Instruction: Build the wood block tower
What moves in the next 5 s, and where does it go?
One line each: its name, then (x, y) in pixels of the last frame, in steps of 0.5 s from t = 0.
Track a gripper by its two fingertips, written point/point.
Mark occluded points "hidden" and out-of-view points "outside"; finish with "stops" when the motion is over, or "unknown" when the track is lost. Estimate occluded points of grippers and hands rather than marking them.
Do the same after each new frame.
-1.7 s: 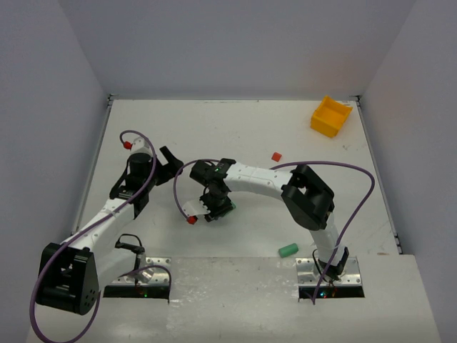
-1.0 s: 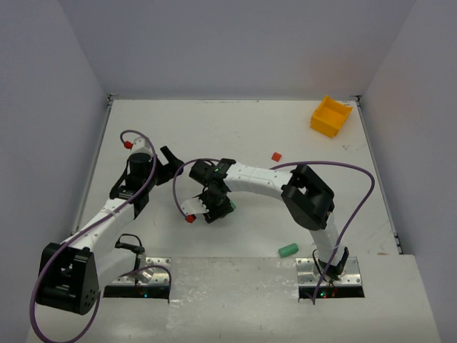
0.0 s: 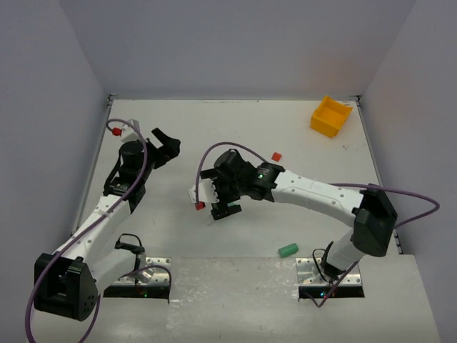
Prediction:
robot's left gripper: (158, 151)/(178, 142) (159, 149)/(179, 140) (161, 151)/(181, 142) (162, 152)/(182, 143) (162, 152)/(182, 143) (163, 151)/(182, 143) (163, 151)/(183, 143) (162, 151)/(182, 142) (165, 150)/(184, 143) (167, 150)/(186, 144) (168, 150)/(188, 144)
robot's right gripper: (221, 208)/(215, 182) (243, 214)/(252, 192) (239, 210)/(252, 191) (239, 207)/(252, 188) (237, 203)/(251, 185) (236, 205)/(250, 187) (236, 205)/(250, 187) (243, 188)/(261, 172) (268, 182)/(290, 180) (270, 187)/(285, 186) (272, 185)/(278, 185)

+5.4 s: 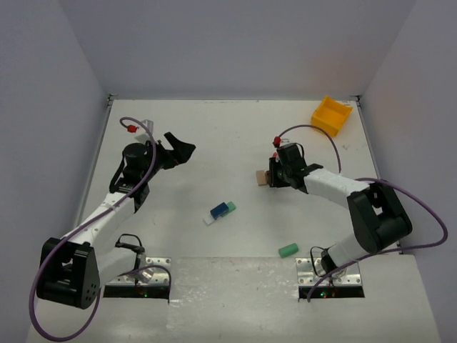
brown notched block: (270, 177) (243, 160) (241, 164) (241, 164) (243, 163) (244, 161) (252, 158) (255, 149) (254, 134) (253, 123) hidden
robot's left gripper: (177, 150)/(195, 147) (224, 166)/(230, 181) (231, 162)/(235, 180) (240, 164)/(242, 174) (243, 163)/(244, 167) (244, 161)/(246, 165) (247, 158)/(249, 161) (237, 145)/(242, 149) (250, 102)/(255, 107) (247, 136)/(250, 141) (222, 178)/(225, 183)
robot's right gripper: (269, 181)/(275, 181) (246, 166)/(248, 165) (245, 170)/(244, 168) (245, 172)/(244, 170) (247, 170)/(247, 168) (247, 168)/(246, 167) (246, 169)/(246, 166) (258, 171)/(273, 163) (277, 172)/(299, 173) (296, 171)/(320, 176) (305, 175)/(330, 181)

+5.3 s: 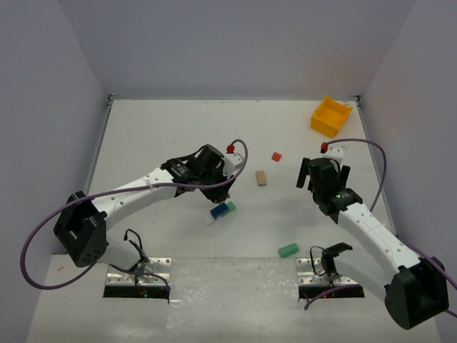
robot's left gripper: (221, 193)/(225, 197) (218, 198)/(222, 203) (219, 200)/(222, 205) (219, 201)/(222, 206) stops

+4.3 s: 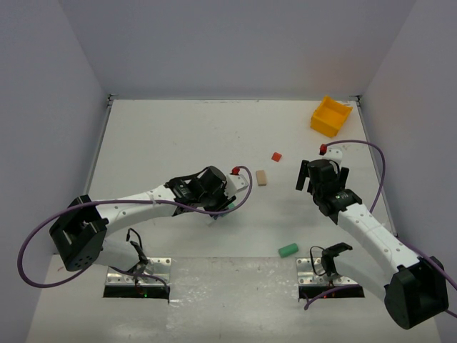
robot's left gripper: (220, 202)/(223, 207) (220, 203)/(222, 208) (219, 204)/(222, 209) (219, 204)/(222, 209) (219, 203)/(222, 210) (219, 201)/(223, 211) (218, 202)/(223, 212) (218, 202)/(222, 212) (216, 198)/(223, 214) (216, 191)/(227, 214) (241, 127)/(264, 145)

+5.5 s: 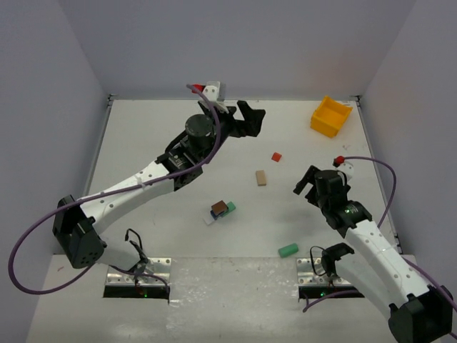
green cylinder block: (288, 250) (288, 250) (288, 250) (288, 250) (288, 250) (288, 251) (289, 251) (285, 240) (275, 210) hidden hidden
robot's left gripper: (236, 106)/(262, 110) (208, 139)/(233, 143) (180, 139)/(204, 137) (179, 140)/(204, 138) (179, 140)/(203, 138) (178, 140)/(202, 138) (177, 142)/(201, 139) (178, 141)/(201, 138) (175, 140)/(198, 136) (167, 147)/(190, 139) (166, 149)/(189, 142)
robot's right gripper: (299, 183)/(319, 196) (293, 207)/(315, 219) (282, 235)/(304, 247) (280, 244)/(302, 257) (279, 246)/(297, 257) (286, 246)/(296, 252) (288, 246)/(294, 249) (284, 231)/(290, 234) (272, 198)/(278, 198) (262, 186)/(268, 184) (258, 185)/(264, 182)

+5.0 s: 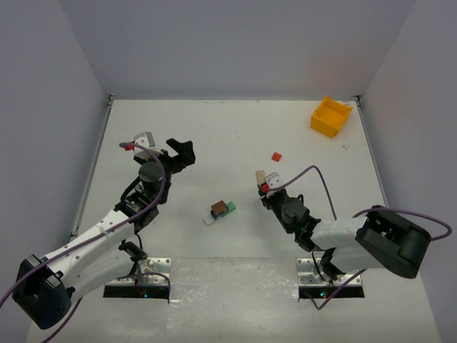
green cylinder block: hidden (224, 194) (219, 200) stops
robot's right gripper: (259, 185)/(265, 182) (232, 189)/(236, 183) (213, 205)/(216, 198) stops

